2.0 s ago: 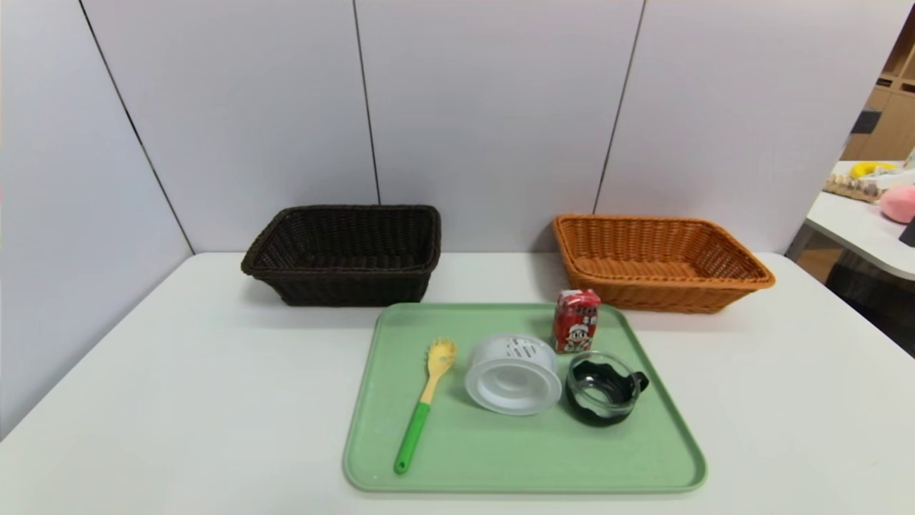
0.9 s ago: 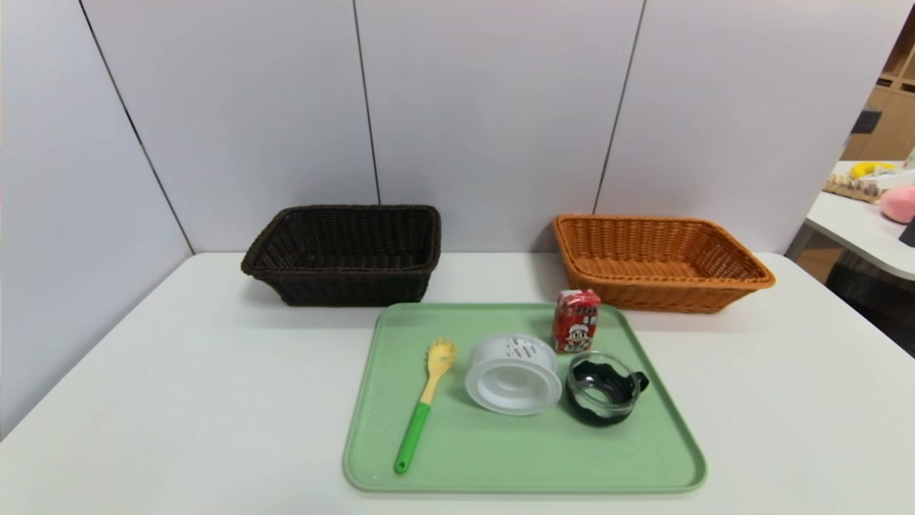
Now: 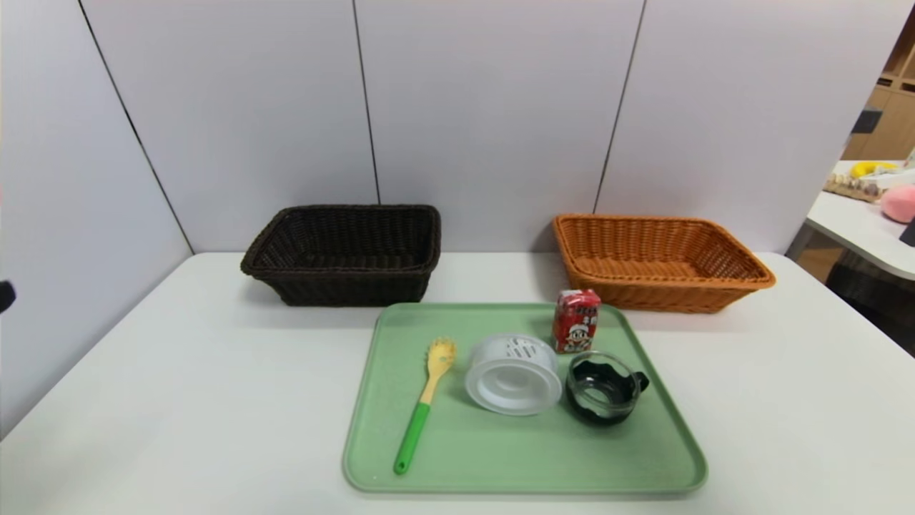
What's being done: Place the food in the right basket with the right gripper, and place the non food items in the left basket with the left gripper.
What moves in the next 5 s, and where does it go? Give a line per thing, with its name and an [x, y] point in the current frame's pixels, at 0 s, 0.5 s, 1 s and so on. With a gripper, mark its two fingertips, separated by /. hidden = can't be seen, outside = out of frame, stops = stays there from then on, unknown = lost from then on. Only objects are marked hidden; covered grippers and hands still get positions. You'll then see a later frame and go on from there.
white plastic bowl: [513, 375] [513, 375] [513, 375] [513, 375] [513, 375] [513, 375] [513, 375] [513, 375] [513, 375] [510, 370] [505, 353]
robot's left gripper: outside/[19, 277] [63, 248]/[150, 261] [127, 280]/[208, 302] [132, 292]/[213, 311] [136, 298]/[216, 318] [148, 301]/[226, 321] [166, 296]/[243, 314] [173, 298]/[249, 315] [178, 300]/[254, 315] [182, 297]/[258, 311] [183, 304]/[258, 319]
robot's right gripper: outside [635, 228]/[680, 191] [555, 328]/[597, 278] [547, 379]/[583, 318] [527, 376]/[562, 319] [514, 375]/[549, 323] [507, 388]/[541, 337] [493, 393]/[527, 343] [490, 397]/[521, 350] [501, 377]/[511, 361] [498, 367]/[509, 349]

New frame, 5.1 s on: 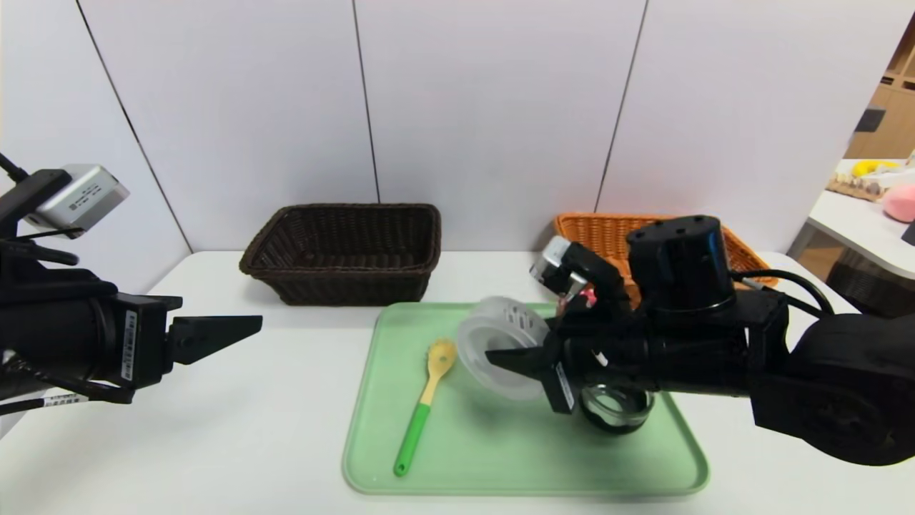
white plastic bowl: [503, 348] [478, 192] [452, 189] [427, 198] [402, 206] [402, 217] [397, 223] [374, 236] [348, 235] stops
robot's left gripper: [181, 305]/[257, 320] [174, 322]/[250, 340] [167, 328]/[244, 346] [168, 334]/[245, 353] [172, 338]/[248, 358] [173, 342]/[250, 361] [177, 343]/[253, 363] [180, 343]/[255, 363] [180, 328]/[256, 346] [178, 299]/[255, 318] [176, 297]/[253, 320]
robot's right gripper: [494, 352]/[507, 333] [460, 191]/[481, 179] [410, 145]/[431, 138] [392, 195]/[411, 190] [392, 206]/[410, 201] [392, 217]/[409, 212] [392, 220]/[409, 215] [380, 227]/[415, 216] [378, 188]/[427, 176] [441, 74]/[511, 71] [563, 77]/[648, 73]

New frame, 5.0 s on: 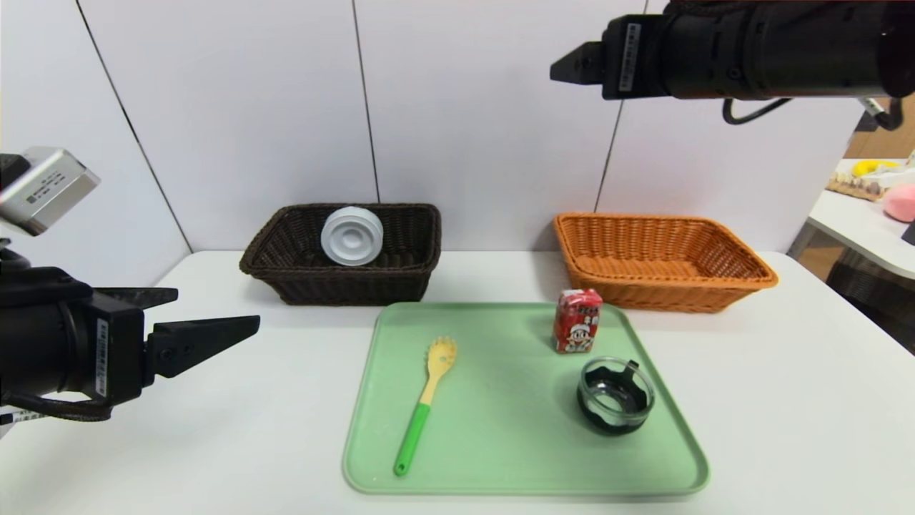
robot's left gripper: [176, 297]/[253, 320] [166, 300]/[243, 328] [154, 319]/[230, 351] [145, 334]/[221, 370] [153, 337]/[228, 373] stops
robot's right gripper: [563, 77]/[648, 73] [635, 158]/[721, 194] [646, 238]/[727, 292] [604, 220]/[661, 292] [587, 232]/[651, 295] [576, 245]/[631, 305] [571, 264]/[622, 323] [568, 269]/[619, 327] [568, 274]/[616, 332] [567, 280]/[614, 337] [564, 284]/[611, 340]

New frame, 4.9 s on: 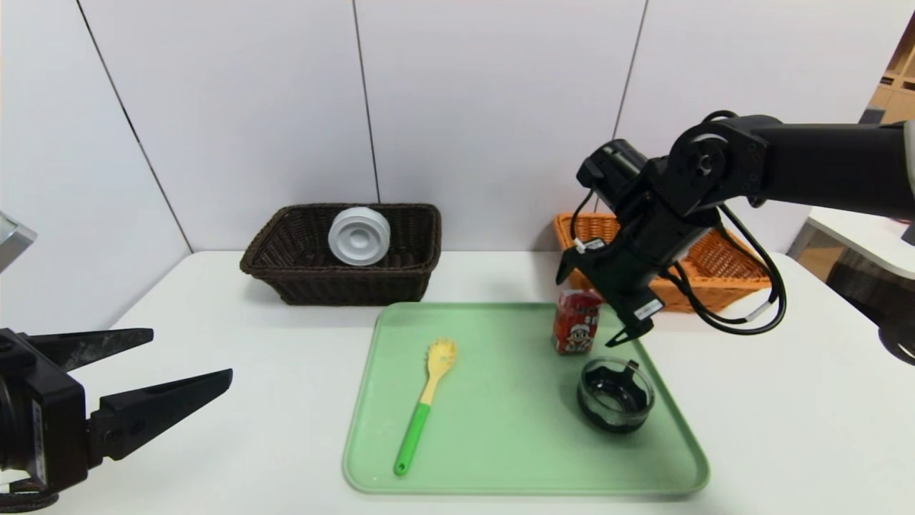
red milk carton: [576, 320] [576, 319] [570, 321] [564, 321] [604, 272] [663, 227] [679, 220] [668, 234] [660, 243] [667, 255] [683, 270]
robot's left gripper: [152, 338]/[227, 373] [151, 339]/[227, 370] [151, 339]/[226, 370] [150, 345]/[226, 377] [153, 364]/[228, 400] [149, 370]/[224, 406] [145, 375]/[219, 413] stops
robot's right gripper: [565, 283]/[612, 339] [571, 298]/[596, 326] [580, 307]/[586, 315] [563, 315]/[572, 322] [616, 248]/[625, 257] [677, 207]/[685, 215] [693, 207]/[699, 214] [678, 225]/[684, 232] [666, 234]/[671, 241] [661, 239]/[668, 249] [652, 229]/[676, 264]

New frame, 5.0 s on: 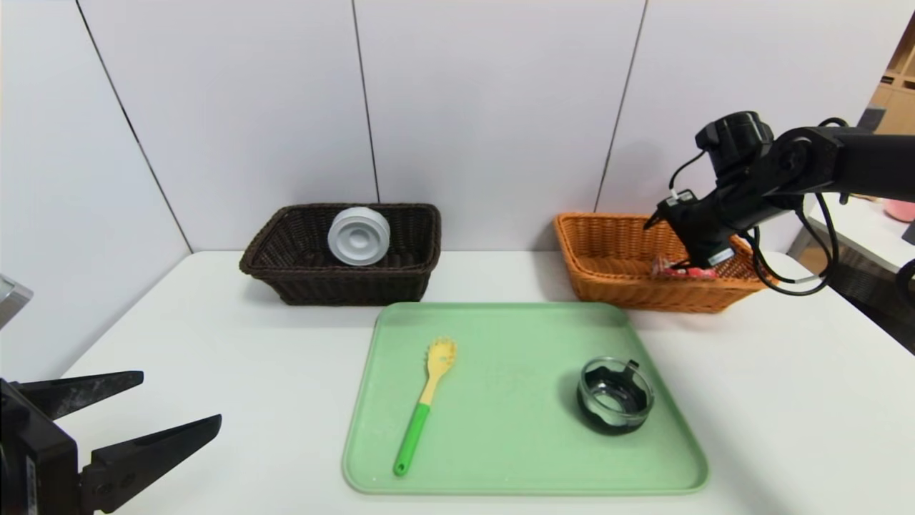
robot's left gripper: [142, 380]/[216, 417] [140, 371]/[215, 407] [141, 354]/[217, 388] [134, 350]/[212, 383] [126, 345]/[202, 384] [106, 335]/[190, 361] [210, 297]/[282, 334] [374, 283]/[449, 330] [481, 278]/[566, 318] [535, 302]/[615, 341] [542, 337]/[616, 379]
robot's right gripper: [652, 229]/[676, 264] [641, 191]/[680, 234] [637, 122]/[702, 161] [698, 174]/[778, 171] [750, 282]/[832, 255] [890, 309]/outside outside outside outside outside outside

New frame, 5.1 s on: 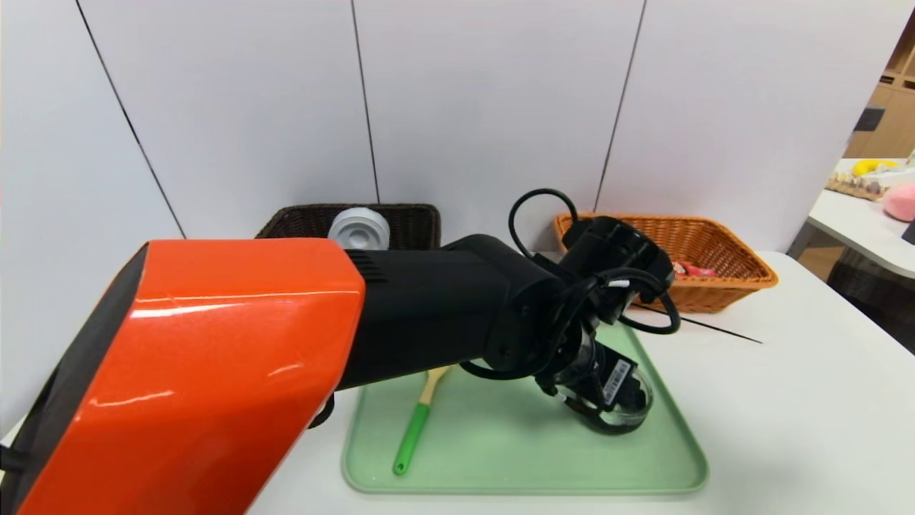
glass cup with dark holder: [616, 395] [616, 397] [616, 403] [614, 403] [612, 396] [614, 360] [542, 243] [433, 200] [375, 208] [373, 234] [375, 262]
robot's left gripper: [544, 341]/[618, 384] [546, 352]/[618, 396] [546, 356]/[616, 400] [567, 368]/[594, 385] [578, 376]/[582, 378] [579, 348]/[583, 350] [510, 233]/[514, 234] [386, 184]/[390, 184] [350, 211]/[353, 211] [347, 223]/[365, 222] [332, 215]/[377, 212]

